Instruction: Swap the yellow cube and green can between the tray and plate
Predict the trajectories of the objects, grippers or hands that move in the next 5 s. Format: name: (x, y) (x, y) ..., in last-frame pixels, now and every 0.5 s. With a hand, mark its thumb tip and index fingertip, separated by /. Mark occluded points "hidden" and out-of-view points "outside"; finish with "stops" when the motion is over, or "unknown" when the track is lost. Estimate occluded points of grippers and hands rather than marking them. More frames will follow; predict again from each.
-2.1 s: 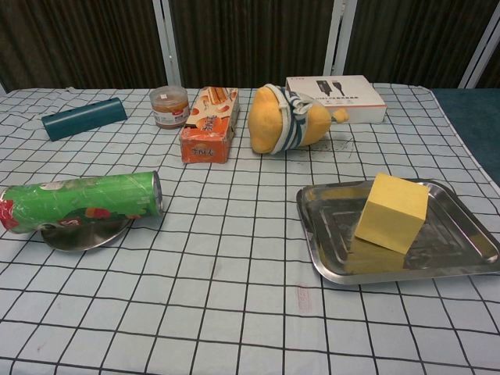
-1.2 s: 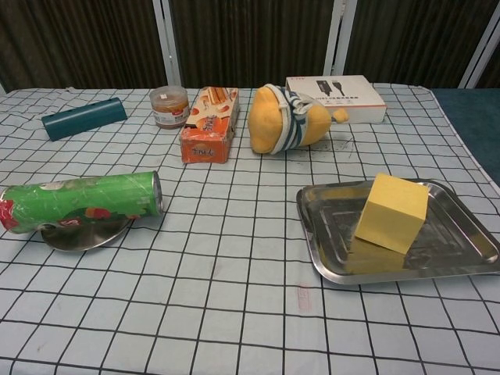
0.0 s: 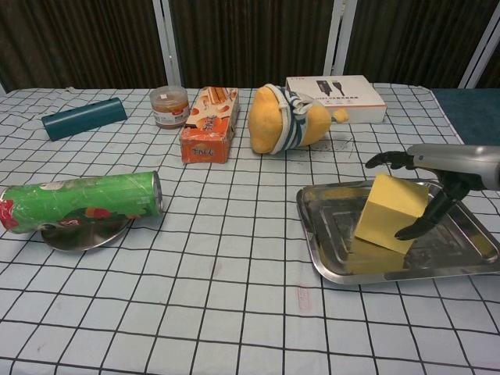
yellow cube: (392, 213) (396, 207) (330, 157) (246, 158) (206, 173) (196, 186) (196, 186) (196, 186) (196, 186) (196, 186) (199, 190)
green chip can: (81, 202) (81, 202) (81, 202) (81, 202) (81, 202) (81, 202) (81, 202) (81, 202) (82, 201) (90, 192) (128, 164)
left robot hand: outside outside outside outside outside outside outside (33, 216)/(74, 144) (61, 234)/(113, 168) (98, 210)/(120, 166) (133, 185)/(158, 131)
right robot hand: (395, 236)/(366, 166) (395, 219)/(382, 171) (327, 170)/(320, 120) (243, 171)/(236, 122) (229, 163)/(215, 97) outside outside outside outside outside outside

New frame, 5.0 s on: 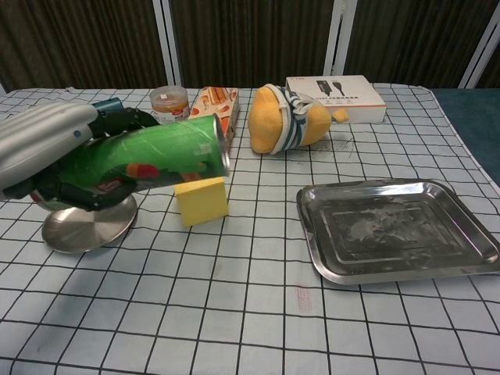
yellow cube: (199, 191) (199, 191) (199, 191) (199, 191) (199, 191) (199, 191) (193, 173) (179, 165) (143, 163) (86, 201) (81, 203)
green chip can: (130, 162) (189, 200) (227, 240) (209, 277) stops
left robot hand: (135, 184)/(161, 129) (185, 229)/(222, 167) (221, 269)/(264, 204) (195, 279)/(248, 201) (201, 205)/(243, 135) (223, 214)/(258, 159) (210, 204)/(238, 153) (193, 188)/(219, 139) (156, 188)/(180, 147) (99, 223)/(133, 177) (78, 210)/(116, 149)

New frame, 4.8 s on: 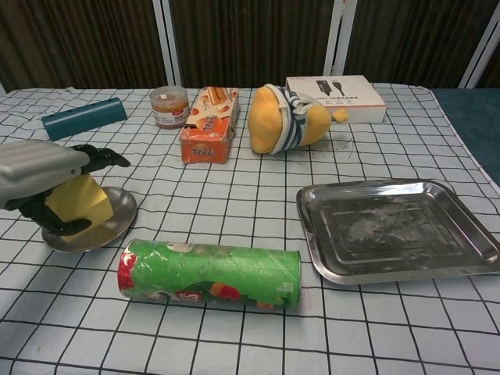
green chip can: (209, 274) (209, 274) (209, 274) (209, 274) (209, 274) (209, 274) (209, 272) (229, 237) (341, 167) (408, 174) (412, 214)
left robot hand: (91, 223)/(130, 165) (59, 191)/(96, 125) outside outside outside outside outside outside outside outside outside
right robot hand: outside outside outside (403, 250)/(323, 141) (315, 286)/(247, 189) (246, 315)/(201, 232) (227, 301)/(212, 241) (239, 261)/(229, 210) (348, 187)/(338, 140) (411, 194)/(395, 149) (450, 206)/(409, 127)

